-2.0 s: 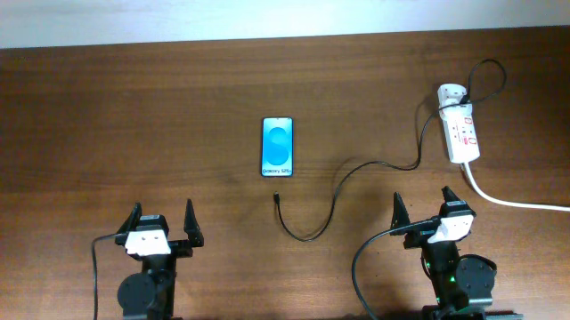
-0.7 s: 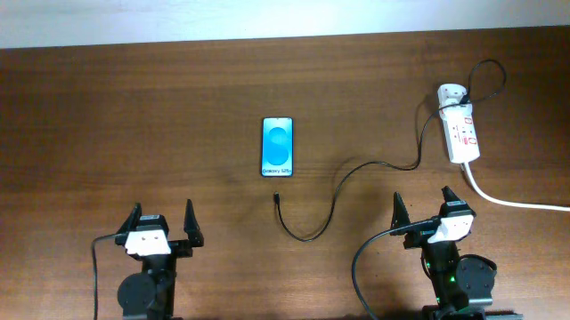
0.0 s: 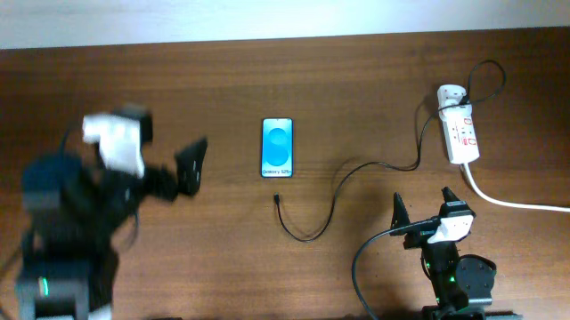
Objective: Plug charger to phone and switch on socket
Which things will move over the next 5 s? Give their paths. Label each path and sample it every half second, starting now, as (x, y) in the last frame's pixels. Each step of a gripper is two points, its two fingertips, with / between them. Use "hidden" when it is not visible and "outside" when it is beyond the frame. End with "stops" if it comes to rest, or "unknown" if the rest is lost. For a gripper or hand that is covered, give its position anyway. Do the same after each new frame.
robot's left gripper: (144, 140)/(198, 151) (216, 117)/(261, 118) (255, 140)/(294, 132) (258, 144)/(295, 140) (260, 149)/(297, 147) (261, 150)/(298, 148) (258, 150)/(295, 147) (260, 152)/(297, 149) (263, 152)/(294, 150) (264, 151)/(293, 149) (267, 151)/(298, 149)

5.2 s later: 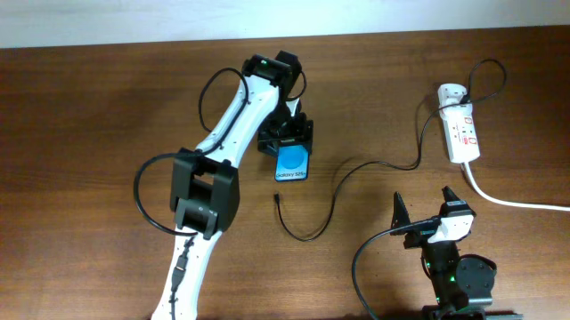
blue-screen smartphone: (293, 151) (295, 122) (266, 96) stops
robot's left gripper: (281, 155)/(310, 151) (292, 129)/(306, 106) (266, 108)/(268, 77) stops

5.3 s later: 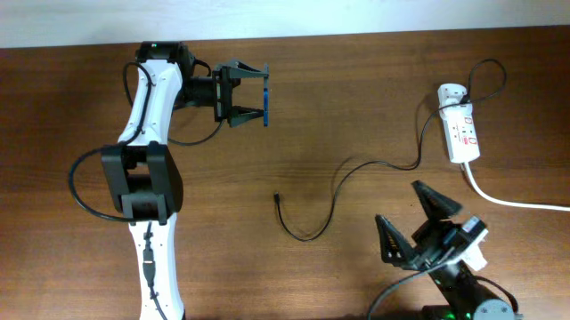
blue-screen smartphone: (265, 95) (265, 95) (265, 95) (265, 95) (265, 95) (265, 95) (265, 95) (263, 93) (269, 92) (280, 89) (276, 93)
robot's right gripper: (380, 213)/(415, 181) (355, 153)/(380, 138) (288, 143)/(332, 131) (253, 115)/(288, 108) (253, 112)/(278, 108) (254, 109)/(273, 106) (259, 108)/(269, 106) (264, 105)/(268, 105) (282, 94)/(283, 94) (278, 98)/(278, 98) (280, 98)/(281, 99)

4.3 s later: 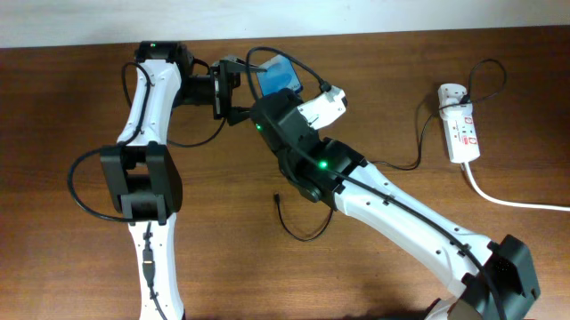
blue-screen smartphone: (283, 87) (275, 92) (277, 94) (278, 95) (279, 92) (273, 93) (265, 93) (230, 99) (196, 106) stops
robot's left gripper: (267, 107)/(265, 68) (267, 99)/(265, 73) (266, 92)/(266, 76) (266, 91)/(266, 77) (266, 90)/(266, 79) (266, 87)/(266, 81) (266, 91)/(266, 90) (234, 100)/(234, 100) (195, 109)/(196, 109) stops
robot's right gripper: (284, 94)/(284, 95) (278, 100)/(278, 100) (280, 97)/(280, 98) (277, 102)/(277, 103) (279, 98)/(279, 98) (272, 98)/(272, 99) (256, 80)/(288, 110) (261, 195)/(295, 181) (269, 205)/(280, 202) (271, 205)/(283, 203) (275, 207)/(282, 205)

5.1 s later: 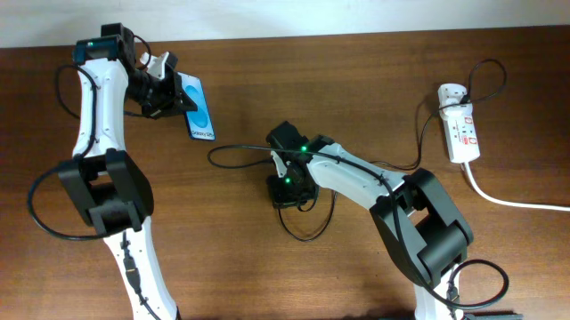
blue-screen smartphone: (196, 107) (207, 95) (218, 84) (224, 75) (229, 68) (229, 68) (232, 68) (234, 68) (236, 68) (239, 72) (246, 99)
black charger cable: (380, 163) (378, 161) (375, 157) (369, 144) (364, 134) (364, 133) (364, 133) (365, 133) (366, 133) (368, 134) (368, 143)
robot's left gripper: (196, 109)/(196, 109) (196, 108)/(197, 108) (219, 78)/(219, 78) (226, 68)/(226, 67) (228, 68)/(228, 68) (229, 68)/(229, 68) (231, 69)/(231, 68) (232, 68)/(232, 68) (235, 68)/(235, 68) (237, 71)/(237, 71) (235, 88)/(235, 88)
robot's right gripper: (275, 205)/(280, 205) (276, 205)/(279, 205) (263, 150)/(263, 150) (246, 135)/(247, 135) (246, 125)/(247, 125) (248, 124)/(248, 124) (248, 124)/(248, 124) (251, 122)/(251, 122) (251, 122)/(251, 122) (255, 120)/(255, 120) (252, 132)/(274, 135)

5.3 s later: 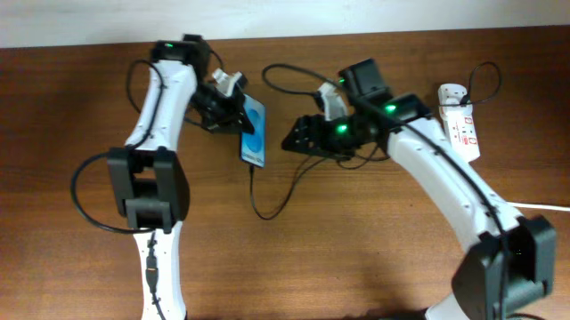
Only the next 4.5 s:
blue-screen smartphone: (253, 131) (264, 148) (269, 156) stops
robot's left gripper: (253, 131)/(253, 131) (273, 149)/(274, 149) (236, 152)/(270, 145) (144, 77)/(190, 67) stops
robot's right gripper: (285, 146)/(312, 152) (307, 148)/(341, 150) (347, 139)/(386, 148) (502, 103)/(541, 132) (475, 119)/(509, 140) (469, 118)/(500, 138) stops

